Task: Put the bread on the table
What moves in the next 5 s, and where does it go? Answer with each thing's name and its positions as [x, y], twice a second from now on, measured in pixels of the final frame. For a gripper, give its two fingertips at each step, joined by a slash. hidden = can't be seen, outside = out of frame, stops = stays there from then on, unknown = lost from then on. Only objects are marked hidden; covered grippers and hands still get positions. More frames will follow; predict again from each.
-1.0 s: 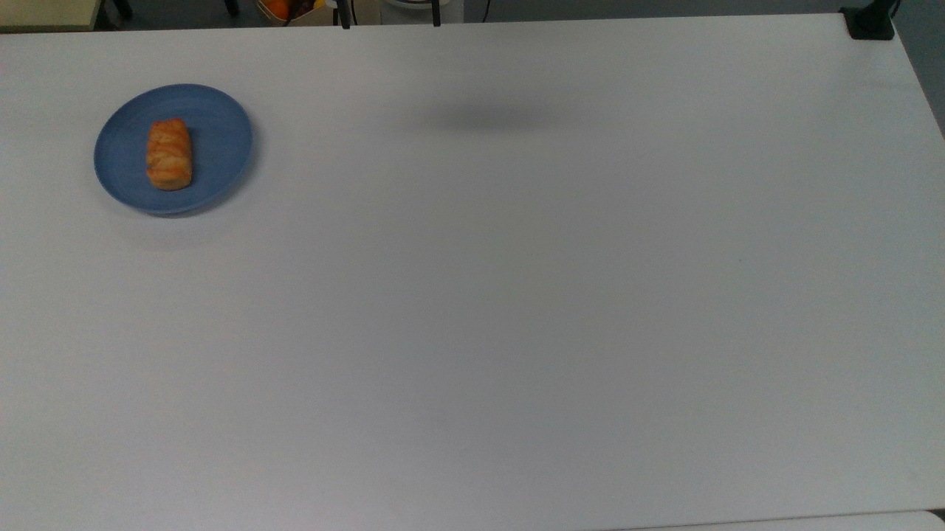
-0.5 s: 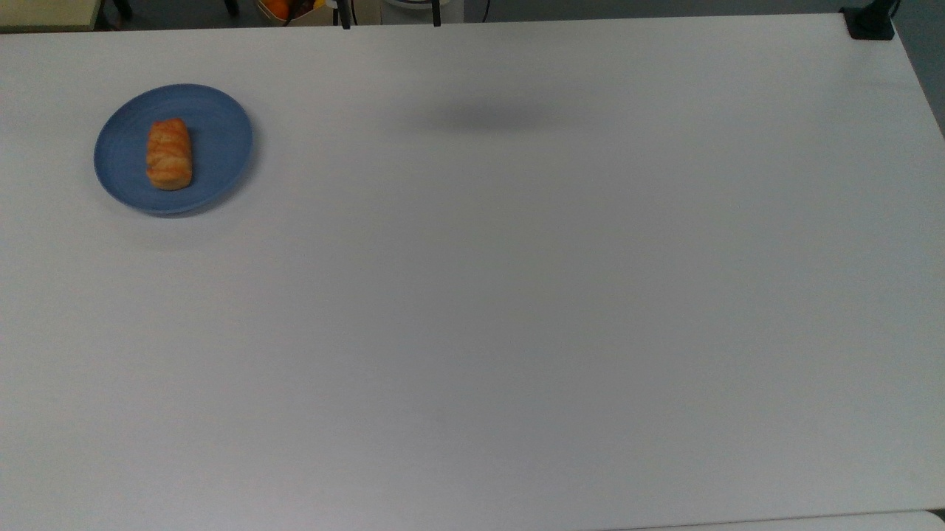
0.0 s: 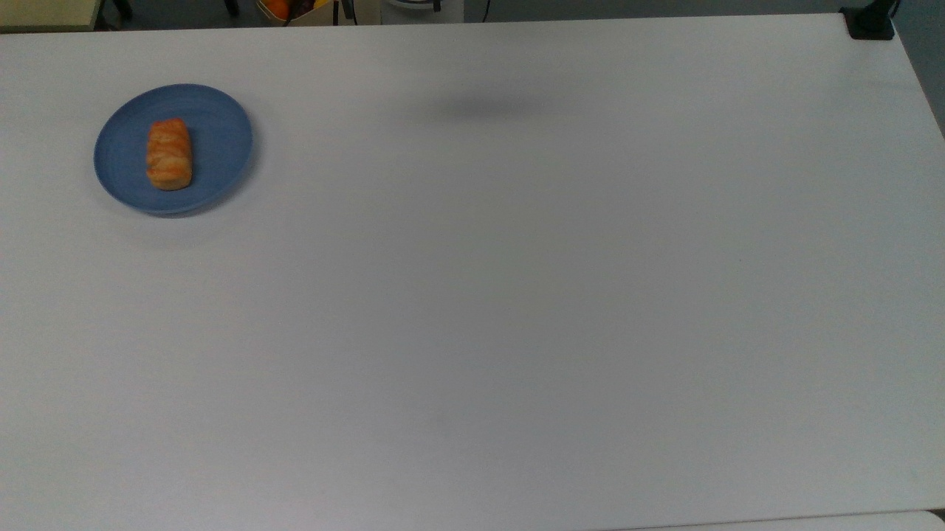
golden bread roll: [168, 153] [168, 153] [168, 153] [168, 153] [169, 153] [171, 153] [174, 121] [268, 84] [370, 101] [412, 145] [425, 153]
black two-finger gripper: [350, 18]/[437, 10] outside [128, 60]/[208, 58] [121, 115]/[197, 116] [133, 147]/[202, 147] [151, 156]/[196, 161] [155, 119]/[196, 127] [246, 84]/[288, 84] [351, 105]/[389, 99] [393, 152]/[430, 144] [396, 165]/[450, 152]

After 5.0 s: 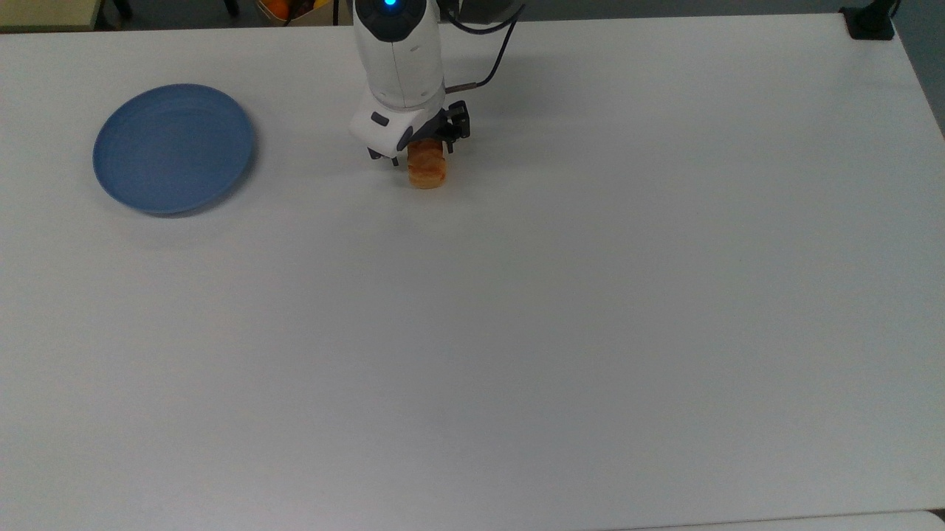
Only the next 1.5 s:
black two-finger gripper: [396, 165]/[450, 152] [384, 137]/[453, 127] [369, 53]/[452, 52] outside

